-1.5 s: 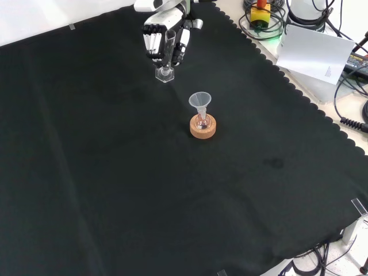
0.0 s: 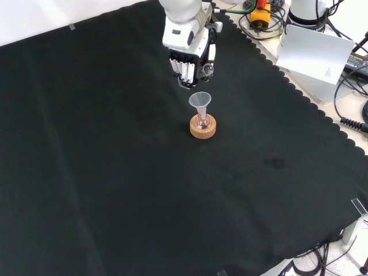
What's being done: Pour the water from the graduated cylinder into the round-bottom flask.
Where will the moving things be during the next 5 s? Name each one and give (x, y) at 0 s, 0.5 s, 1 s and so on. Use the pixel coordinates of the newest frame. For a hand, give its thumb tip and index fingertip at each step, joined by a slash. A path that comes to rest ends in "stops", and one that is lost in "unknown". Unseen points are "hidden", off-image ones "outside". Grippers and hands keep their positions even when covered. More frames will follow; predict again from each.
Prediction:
clear graduated cylinder: (195, 75) (195, 67) (195, 61) (197, 63) (197, 68) (197, 69) (197, 70) (197, 71) (198, 72) stops
five-fingered robot hand: (205, 78)/(192, 85) (205, 69)/(192, 78) (205, 63)/(192, 72) (206, 65)/(194, 74) (206, 68)/(194, 78) (205, 69)/(193, 80) stops

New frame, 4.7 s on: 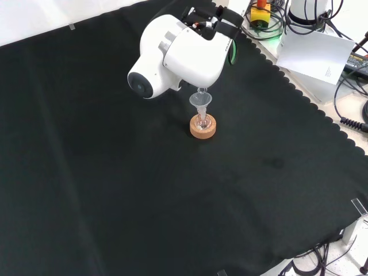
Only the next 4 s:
clear graduated cylinder: (198, 72) (199, 74) (200, 75) (200, 75) (201, 74) (201, 73) (200, 69) (197, 62) (193, 57)
five-fingered robot hand: (205, 70)/(193, 81) (205, 71)/(193, 81) (206, 72)/(194, 82) (207, 72)/(195, 81) (207, 71)/(195, 81) (208, 70)/(195, 81) (207, 67)/(195, 78) (206, 62)/(193, 73) (203, 59)/(191, 68)

